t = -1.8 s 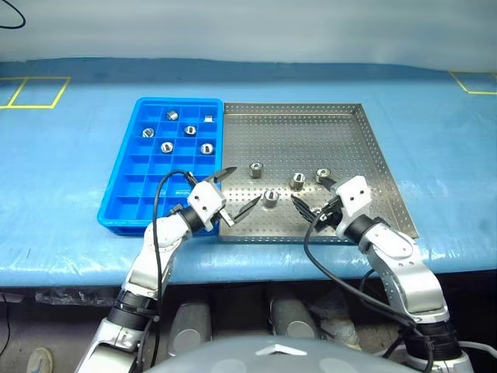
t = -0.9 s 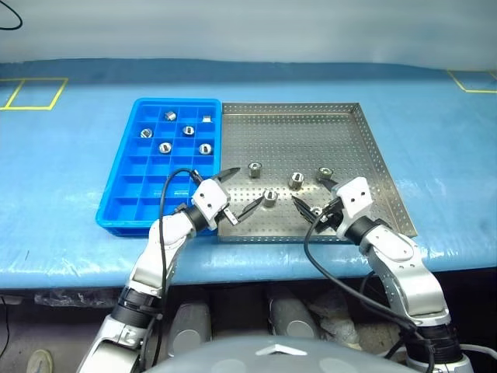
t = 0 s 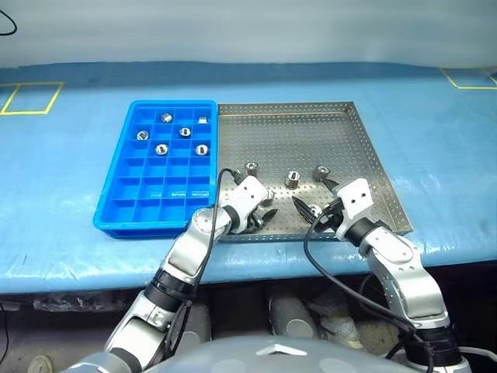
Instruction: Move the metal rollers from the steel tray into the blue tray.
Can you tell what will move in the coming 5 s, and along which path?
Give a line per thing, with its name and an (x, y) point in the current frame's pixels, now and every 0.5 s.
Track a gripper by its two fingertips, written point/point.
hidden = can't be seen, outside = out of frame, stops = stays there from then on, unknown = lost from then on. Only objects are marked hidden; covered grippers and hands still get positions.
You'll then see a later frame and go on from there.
metal roller: (267, 197) (274, 195) (275, 193) (275, 193) (276, 194) (281, 192) (287, 188) stops
left gripper: (257, 184)/(278, 209) (260, 189)/(272, 204) (263, 186)/(276, 200) (264, 183)/(279, 198) (266, 184)/(280, 197) (271, 185)/(284, 198) (277, 185)/(290, 199) (279, 185)/(290, 197) (265, 179)/(281, 195) (252, 163)/(280, 171) (250, 165)/(274, 171)
right gripper: (292, 196)/(321, 179) (289, 197)/(317, 179) (286, 196)/(314, 179) (281, 199)/(309, 181) (276, 200)/(303, 181) (276, 201)/(302, 181) (279, 202)/(305, 183) (278, 203)/(304, 183) (275, 198)/(301, 177) (270, 202)/(295, 180) (268, 202)/(294, 181)

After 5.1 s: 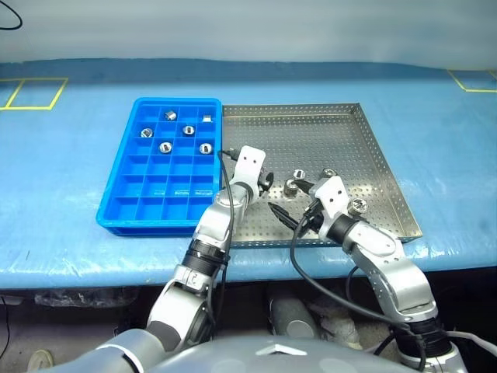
metal roller: (259, 172) (256, 169) hidden hidden hidden hidden hidden (145, 162) (115, 176) (74, 203) (66, 208)
metal roller: (290, 187) (290, 187) (294, 188) (298, 189) (299, 189) (299, 189) hidden (296, 191) (273, 184) (245, 182) hidden
metal roller: (299, 176) (299, 176) (301, 177) (306, 178) (307, 178) (306, 178) (306, 178) (305, 178) (279, 173) (248, 170) hidden
metal roller: hidden hidden hidden hidden hidden hidden hidden hidden (304, 211) (274, 203) (268, 202)
perforated steel tray: (306, 172) (306, 172) (308, 173) (313, 174) (314, 174) (314, 174) (313, 174) (311, 174) (283, 168) (247, 167) (240, 167)
left gripper: (250, 166)/(273, 173) (248, 167)/(264, 171) (215, 113)/(232, 113) (156, 148)/(173, 147) (148, 150)/(164, 148) (143, 154)/(159, 152) (148, 150)/(174, 147) (190, 137)/(235, 138) (247, 155)/(285, 168) (266, 163)/(299, 183) (256, 159)/(292, 175)
right gripper: (268, 202)/(294, 181) (267, 202)/(293, 181) (265, 203)/(290, 182) (261, 204)/(285, 183) (262, 206)/(285, 185) (256, 207)/(278, 184) (250, 205)/(272, 181) (265, 197)/(291, 178) (296, 195)/(327, 181) (307, 198)/(342, 187) (308, 196)/(344, 186)

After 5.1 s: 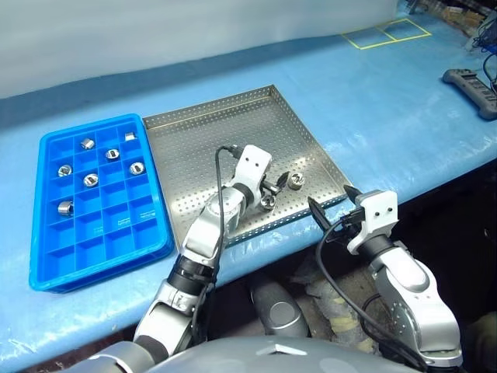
metal roller: (66, 208) (67, 207) (68, 206) (70, 205) (72, 204) (73, 203) (75, 202) (86, 194) (123, 171) (143, 163) (146, 161)
metal roller: hidden hidden hidden hidden (260, 173) (272, 175) (277, 177) (274, 172) (254, 167) (231, 164) (168, 167)
metal roller: hidden hidden (245, 169) (251, 165) (267, 157) (283, 159) (291, 161) (286, 155) (263, 150) (267, 142) (311, 128)
metal roller: (268, 202) (269, 202) (270, 202) (271, 202) (272, 202) (273, 203) (275, 203) (283, 207) (306, 215) hidden (325, 223)
perforated steel tray: (240, 167) (241, 166) (242, 166) (244, 166) (246, 166) (247, 166) (248, 165) (259, 165) (292, 168) (310, 172) (313, 173)
left gripper: (253, 158)/(289, 172) (231, 167)/(262, 174) (235, 176)/(253, 183) (239, 172)/(259, 180) (252, 165)/(272, 176) (267, 166)/(285, 181) (272, 168)/(290, 183) (268, 162)/(287, 177) (246, 160)/(267, 170) (222, 160)/(244, 166) (158, 165)/(179, 163)
right gripper: (308, 196)/(344, 185) (306, 200)/(341, 188) (304, 202)/(338, 190) (298, 191)/(332, 180) (290, 168)/(311, 160) (287, 159)/(288, 151) (285, 161)/(284, 153) (281, 156)/(279, 148) (258, 151)/(257, 143) (261, 144)/(261, 136) (303, 130)/(306, 121)

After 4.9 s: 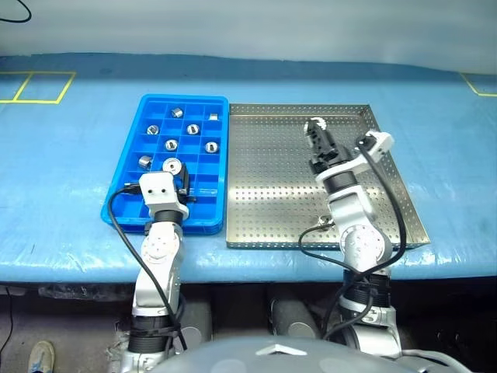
metal roller: (145, 162) (148, 161) (151, 159) (152, 160) (152, 159) (171, 152) (209, 145) hidden hidden (237, 144) (240, 141)
metal roller: (172, 166) (150, 172) (140, 184) (140, 192) hidden (158, 190) (185, 182) (201, 176) (207, 172) stops
metal roller: (315, 127) (295, 133) (287, 139) (277, 143) (242, 157) (208, 157) (208, 162) (216, 165) (221, 165) (216, 161) (211, 153)
metal roller: (325, 223) (327, 223) (328, 225) hidden hidden (350, 236) (376, 257) (393, 276) (401, 285) (400, 284) (398, 282)
perforated steel tray: (312, 173) (314, 174) (317, 175) (318, 176) (318, 176) (339, 184) (377, 206) (400, 221) (412, 228) stops
left gripper: (162, 164)/(184, 162) (141, 172)/(162, 169) (129, 184)/(151, 179) (128, 187)/(154, 179) (138, 182)/(181, 170) (133, 188)/(174, 178) (123, 196)/(164, 185) (125, 191)/(166, 182) (127, 186)/(169, 178) (133, 179)/(174, 171) (149, 178)/(188, 174)
right gripper: (308, 129)/(311, 120) (287, 136)/(289, 127) (279, 140)/(282, 133) (268, 144)/(273, 137) (232, 158)/(241, 150) (198, 160)/(210, 151) (194, 166)/(208, 156) (201, 169)/(216, 159) (208, 171)/(221, 159) (201, 166)/(216, 155) (193, 156)/(210, 148)

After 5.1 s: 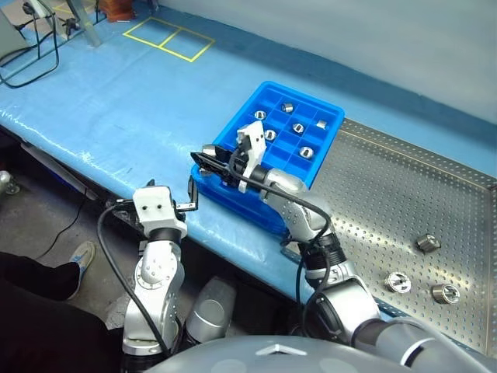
metal roller: (241, 140) (238, 139) (237, 139) (237, 139) (237, 139) (234, 139) (228, 140) hidden hidden hidden (203, 142)
metal roller: (206, 170) (206, 169) (207, 168) hidden hidden hidden hidden hidden hidden hidden (179, 179)
metal roller: (210, 151) (211, 152) (211, 151) (208, 156) (207, 156) (217, 145) (245, 118) (223, 136) (225, 138) (224, 142) (222, 147)
metal roller: (398, 282) (393, 277) (393, 277) (392, 277) (392, 276) (389, 274) (384, 268) (381, 265) (375, 259) (371, 256) (367, 252)
perforated steel tray: (408, 226) (401, 222) (401, 222) (401, 221) (400, 221) (397, 219) (391, 214) (387, 211) (379, 206) (374, 203) (368, 200)
left gripper: (153, 179)/(191, 175) (172, 174)/(210, 179) (179, 164)/(216, 171) (187, 159)/(216, 168) (191, 164)/(211, 170) (187, 167)/(205, 171) (174, 172)/(192, 173) (178, 166)/(195, 167) (176, 167)/(194, 169) (169, 169)/(193, 171) (162, 170)/(193, 172)
right gripper: (191, 154)/(209, 146) (193, 154)/(210, 147) (192, 155)/(210, 146) (189, 160)/(207, 150) (188, 160)/(206, 151) (201, 149)/(215, 140) (235, 121)/(239, 113) (206, 133)/(223, 131) (210, 139)/(226, 133) (209, 143)/(226, 137) (208, 148)/(227, 141)

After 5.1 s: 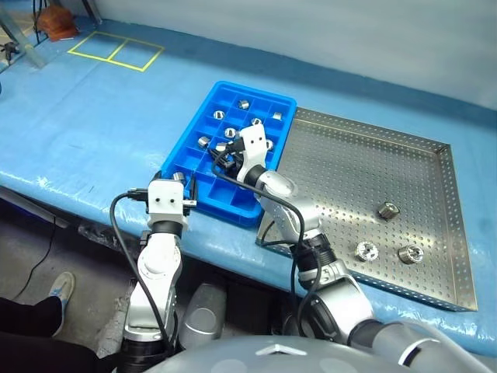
metal roller: (203, 142) (207, 141) (210, 141) (175, 150) (134, 163) (105, 178) (81, 193) (71, 200) (76, 195) (80, 191) (82, 187)
metal roller: (179, 179) (182, 178) (183, 177) (153, 192) (117, 210) (92, 229) (73, 247) (64, 255) (68, 250) (72, 245) (73, 240)
metal roller: (222, 148) (216, 156) (217, 166) (186, 174) (150, 185) (124, 198) (104, 211) (95, 218) (99, 214) (103, 210) (104, 206)
metal roller: (367, 252) (369, 254) (371, 256) (344, 239) (313, 219) (292, 210) (275, 205) (269, 204) (270, 204) (272, 204) (271, 193)
perforated steel tray: (367, 199) (371, 201) (373, 203) (339, 188) (300, 172) (273, 167) (251, 164) (243, 166) (247, 165) (251, 164) (251, 158)
left gripper: (161, 170)/(193, 173) (153, 172)/(187, 174) (151, 173)/(186, 174) (189, 159)/(220, 167) (233, 156)/(259, 171) (269, 174)/(287, 197) (271, 179)/(287, 204) (252, 174)/(268, 196) (244, 173)/(262, 194) (237, 173)/(256, 193) (220, 162)/(245, 178)
right gripper: (208, 149)/(227, 142) (203, 156)/(223, 143) (199, 156)/(228, 136) (240, 148)/(273, 135) (280, 150)/(316, 143) (299, 166)/(336, 160) (305, 179)/(340, 172) (282, 194)/(311, 180) (276, 199)/(300, 182) (270, 204)/(288, 185) (264, 194)/(285, 180)

